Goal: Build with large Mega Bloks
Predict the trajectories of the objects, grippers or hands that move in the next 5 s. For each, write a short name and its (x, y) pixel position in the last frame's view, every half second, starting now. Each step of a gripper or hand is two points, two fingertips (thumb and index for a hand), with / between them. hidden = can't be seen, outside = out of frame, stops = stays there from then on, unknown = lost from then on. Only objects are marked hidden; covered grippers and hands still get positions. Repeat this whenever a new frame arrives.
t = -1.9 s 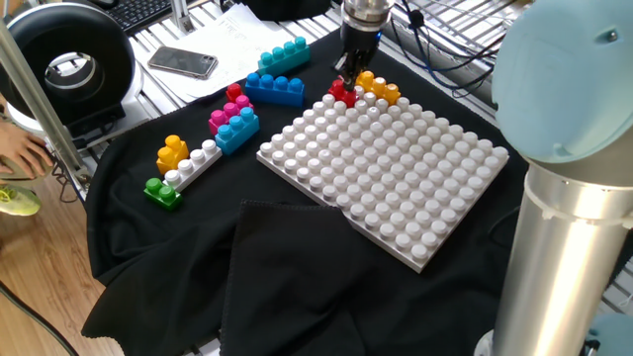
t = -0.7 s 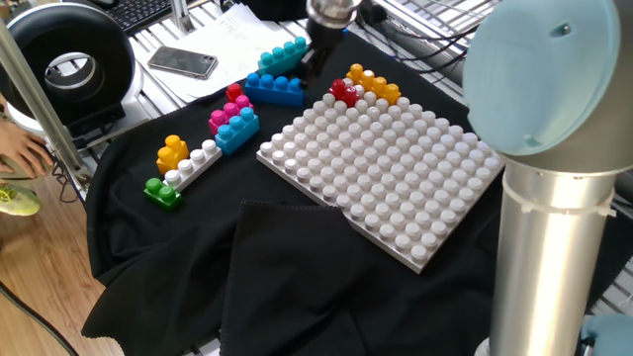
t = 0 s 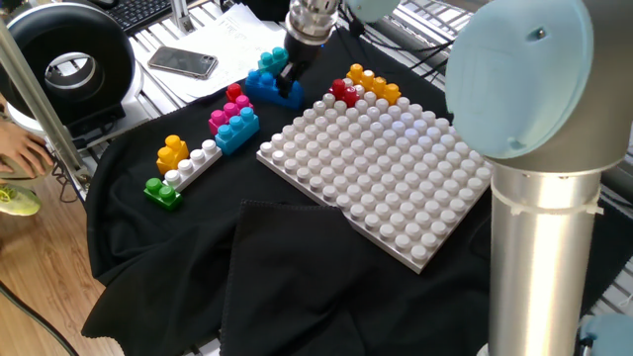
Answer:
dark blue four-stud block: (274, 90) (276, 88) (297, 78) (305, 82) (313, 86) (322, 92) (332, 103) (337, 109) stops
human hand: (11, 171)/(34, 177) (11, 171)/(34, 177) (11, 171)/(34, 177) (11, 171)/(34, 177) (11, 171)/(34, 177) (11, 171)/(34, 177) (4, 166)/(15, 172) (2, 164)/(12, 171) (3, 165)/(15, 174) (4, 166)/(19, 177) (5, 166)/(20, 178)
gripper: (280, 97)/(290, 85) (289, 88)/(291, 87) (307, 82)/(308, 81) (321, 90)/(322, 89) (321, 88)/(321, 88) (333, 98)/(334, 97) (344, 108)/(344, 107) (350, 114)/(350, 114) (347, 120)/(347, 120) (339, 115)/(353, 103) (323, 96)/(333, 79)

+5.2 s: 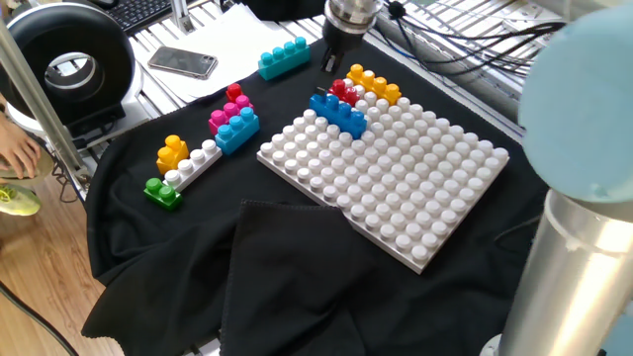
teal four-stud block: (284, 58) (284, 58) (284, 58) (284, 58) (284, 58) (284, 58) (284, 58) (284, 58) (286, 58) (296, 58) (306, 61)
gripper: (317, 94)/(325, 76) (319, 89)/(324, 76) (309, 75)/(311, 56) (299, 69)/(293, 46) (296, 74)/(290, 53) (301, 71)/(297, 50) (292, 67)/(281, 41) (284, 70)/(270, 44) (282, 78)/(268, 54) (279, 75)/(276, 69) (293, 66)/(293, 66)

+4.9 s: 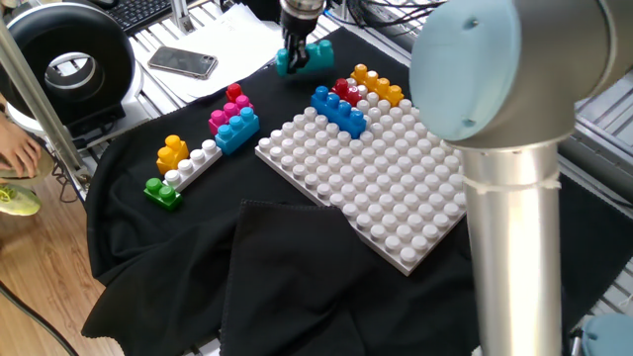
teal four-stud block: (305, 58) (310, 70) (315, 82) (315, 95) (311, 104) (308, 107) (306, 110) (315, 119) (319, 126) stops
gripper: (288, 67)/(288, 67) (303, 66)/(303, 66) (304, 78)/(304, 78) (299, 91)/(299, 91) (293, 106)/(293, 106) (296, 109)/(296, 109) (287, 104)/(287, 104) (299, 113)/(299, 113) (303, 120)/(303, 120) (302, 123)/(303, 122) (301, 119)/(313, 113)

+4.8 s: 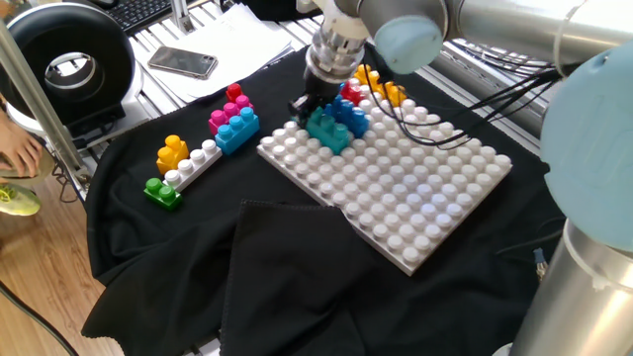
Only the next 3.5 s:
gripper: (305, 122)/(307, 121) (296, 116)/(314, 106) (304, 110)/(305, 109) (306, 109)/(307, 109) (322, 112)/(322, 111) (328, 106)/(329, 106) (323, 111)/(331, 106) (303, 114)/(327, 102)

